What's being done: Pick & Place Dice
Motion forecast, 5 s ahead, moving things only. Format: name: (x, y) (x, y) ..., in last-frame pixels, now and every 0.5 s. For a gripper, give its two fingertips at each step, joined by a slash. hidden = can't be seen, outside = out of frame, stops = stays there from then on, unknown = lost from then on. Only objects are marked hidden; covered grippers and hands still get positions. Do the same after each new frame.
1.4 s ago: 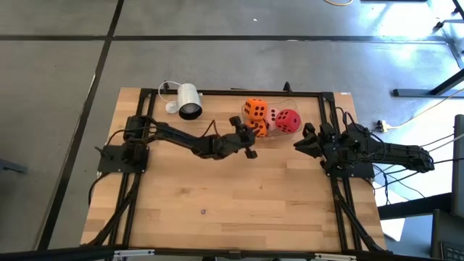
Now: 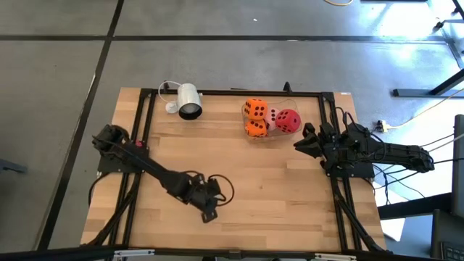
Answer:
robot's left gripper: (213, 200)/(214, 203) (207, 209)/(210, 215) (207, 211)/(210, 217) (200, 209)/(203, 215) (199, 209)/(202, 216) (200, 209)/(203, 215) (201, 211)/(203, 217) (205, 213)/(205, 213) (231, 188)/(231, 189) (240, 148)/(240, 149) (261, 140)/(261, 141)

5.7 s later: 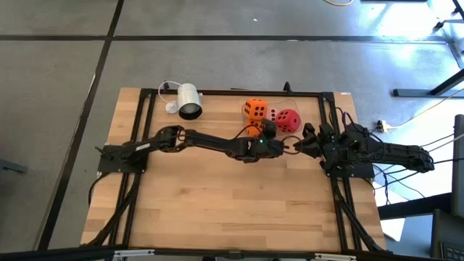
robot's left gripper: (275, 129)/(275, 130) (274, 126)/(274, 128) (273, 124)/(273, 127) (274, 125)/(276, 129) (274, 132)/(276, 136) (277, 158)/(277, 162) (265, 159)/(265, 164) (222, 155)/(222, 159) (193, 146)/(193, 151) (183, 145)/(183, 149) (180, 148)/(179, 153)

